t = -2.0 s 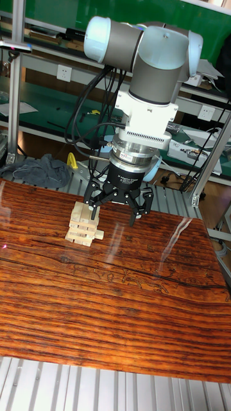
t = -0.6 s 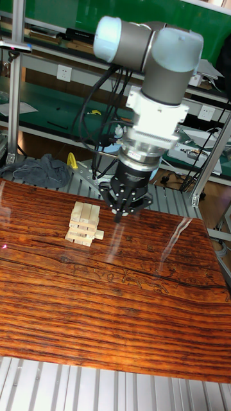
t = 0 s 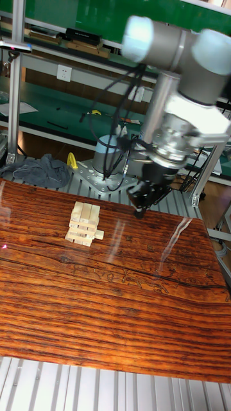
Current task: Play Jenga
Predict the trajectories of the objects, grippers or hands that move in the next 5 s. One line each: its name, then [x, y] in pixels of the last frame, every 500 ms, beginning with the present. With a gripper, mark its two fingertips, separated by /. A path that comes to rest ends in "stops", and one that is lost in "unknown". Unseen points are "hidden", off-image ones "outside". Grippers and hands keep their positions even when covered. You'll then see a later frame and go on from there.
black two-finger gripper: [138, 218]/[140, 217] [140, 216]/[141, 214] [137, 215]/[138, 214] [135, 215]/[135, 213] [130, 216]/[131, 214] [125, 218]/[126, 215] [122, 219]/[123, 215] [121, 220]/[123, 216] [119, 222]/[121, 217] [116, 224]/[118, 218] [114, 226]/[116, 220]

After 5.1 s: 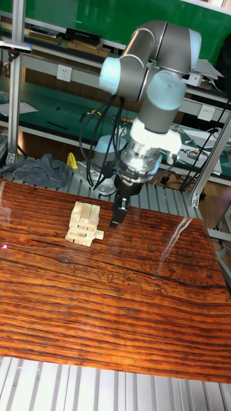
black two-finger gripper: [113, 227]/[115, 220] [110, 229]/[112, 222] [107, 232]/[109, 224] [104, 234]/[107, 226] [103, 238]/[106, 229] [102, 240]/[104, 231] [100, 240]/[103, 231] [99, 241]/[102, 232] [98, 241]/[101, 232] stops

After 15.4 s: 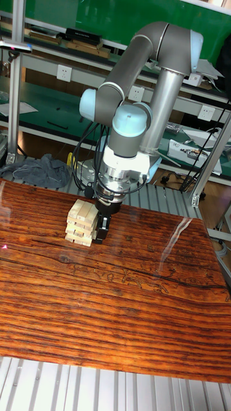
black two-finger gripper: [99, 244]/[101, 232] [99, 243]/[101, 233] [99, 243]/[101, 234] [99, 242]/[101, 235] [100, 242]/[102, 236] [100, 243]/[102, 237] [101, 243]/[103, 237] [101, 243]/[103, 237] [102, 244]/[104, 238] stops

